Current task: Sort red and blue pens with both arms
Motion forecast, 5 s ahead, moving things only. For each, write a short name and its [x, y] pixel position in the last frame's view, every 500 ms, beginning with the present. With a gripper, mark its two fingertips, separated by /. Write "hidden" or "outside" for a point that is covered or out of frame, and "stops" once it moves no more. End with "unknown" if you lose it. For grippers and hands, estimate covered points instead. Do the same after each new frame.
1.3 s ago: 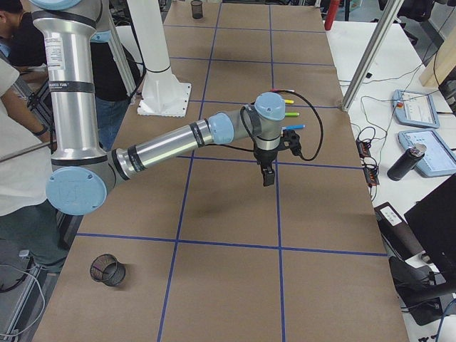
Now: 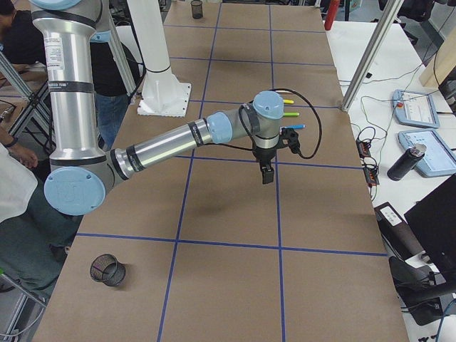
robot's left gripper: outside/[258, 4] outside/[258, 5] [259, 1]/[257, 6] [259, 3]/[256, 8] [260, 5]/[258, 10] [265, 16]/[263, 22] [270, 28]/[268, 35] [283, 47]/[281, 56] [288, 67]/[286, 75] [285, 78]/[284, 86] [285, 85]/[284, 91]
robot's right gripper: [259, 163]/[265, 183] [258, 161]/[265, 181] [258, 161]/[265, 180] [258, 161]/[264, 181] [256, 158]/[262, 178] [254, 157]/[260, 176] [253, 156]/[259, 176] [251, 153]/[257, 173] [255, 140]/[259, 158] [254, 136]/[258, 154] [254, 137]/[257, 154]

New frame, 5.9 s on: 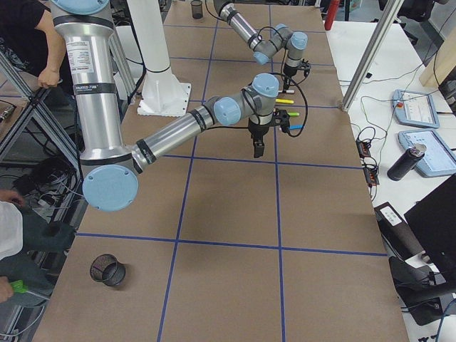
white pen with red cap: [283, 91] [283, 91] [280, 83] [275, 71] [271, 59] [264, 42] [256, 26] [249, 9] hidden hidden hidden
robot's left gripper: [284, 90]/[284, 95] [283, 92]/[283, 95] [284, 92]/[284, 94] [286, 83]/[286, 85] [273, 63]/[272, 64] [261, 37]/[261, 38] [253, 17]/[253, 17] [250, 12]/[250, 13] outside outside outside
robot's right gripper: [253, 139]/[256, 157] [253, 139]/[256, 157] [253, 139]/[256, 157] [257, 137]/[260, 154] [261, 129]/[264, 145] [265, 121]/[267, 135] [273, 123]/[275, 137] [274, 122]/[275, 137] [274, 122]/[276, 137] [276, 122]/[278, 136] [278, 123]/[279, 137]

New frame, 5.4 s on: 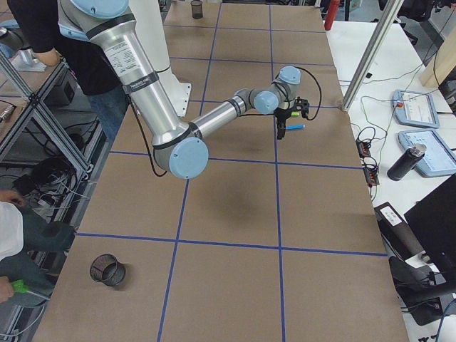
robot's left gripper: outside outside outside outside outside outside [283, 2]/[283, 5] [284, 6]/[285, 10] stops
robot's right gripper: [278, 125]/[279, 139] [279, 126]/[279, 140] [279, 126]/[279, 140] [279, 125]/[279, 139] [281, 124]/[281, 138] [290, 121]/[290, 135] [295, 120]/[295, 132] [293, 123]/[294, 134] [292, 124]/[293, 132] stops

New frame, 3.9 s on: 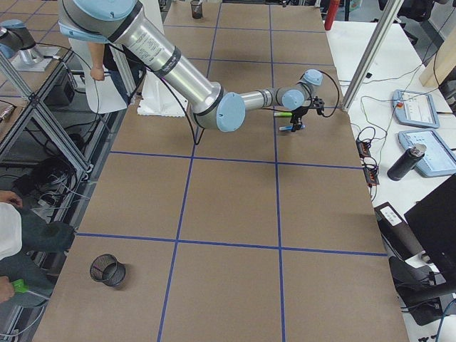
blue pen: [292, 128] [292, 128] [292, 128] [292, 128] [292, 131] [289, 142] [287, 153] [273, 179] [250, 219] [229, 245] [209, 257]
robot's left gripper: [284, 7]/[284, 10] [283, 6]/[284, 10] [283, 6]/[284, 10] [283, 6]/[284, 10] [283, 6]/[284, 10] [283, 6]/[284, 10] [283, 10]/[284, 14] [281, 16]/[282, 20] stops
robot's right gripper: [291, 123]/[293, 132] [291, 126]/[292, 131] [291, 125]/[292, 130] [290, 126]/[291, 131] [291, 128]/[292, 130] [293, 131]/[294, 134] [291, 148]/[292, 150] [277, 173]/[277, 176] [250, 216]/[250, 220] [225, 249]/[224, 254] [213, 256]/[213, 262]

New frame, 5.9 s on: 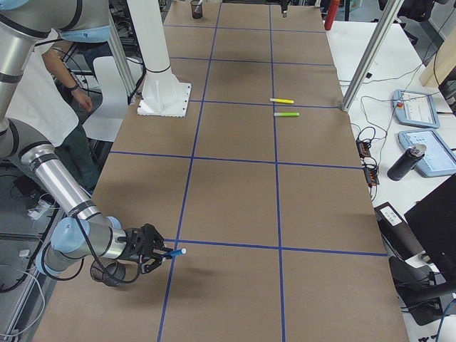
blue pen: [170, 254] [156, 252] [144, 252] [141, 258] [143, 263] [144, 269] [142, 269] [134, 261] [127, 259] [124, 260] [121, 262]
robot's right gripper: [173, 252]/[173, 257] [155, 245]/[155, 250] [148, 249]/[147, 253] [142, 257]/[141, 262] [142, 265]/[140, 270] [144, 271]/[142, 277] [144, 269]/[142, 274] [134, 258]/[132, 263] [128, 256]/[125, 261] [124, 259]/[121, 264] [122, 261]/[120, 266]

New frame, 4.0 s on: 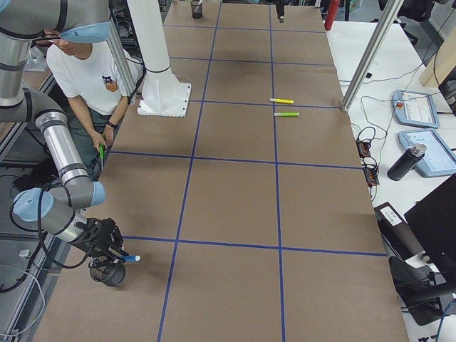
blue pen: [126, 259] [123, 260] [121, 262] [119, 264] [118, 264] [117, 264] [115, 266] [109, 271] hidden hidden [108, 272]
robot's right gripper: [127, 256]/[125, 261] [124, 259]/[121, 264] [122, 261]/[120, 266] [121, 262]/[119, 267] [121, 262]/[118, 267] [120, 259]/[117, 264] [120, 257]/[115, 267] [121, 249]/[108, 273] [124, 250]/[108, 277] [137, 264]/[119, 298] [194, 255]/[184, 289]

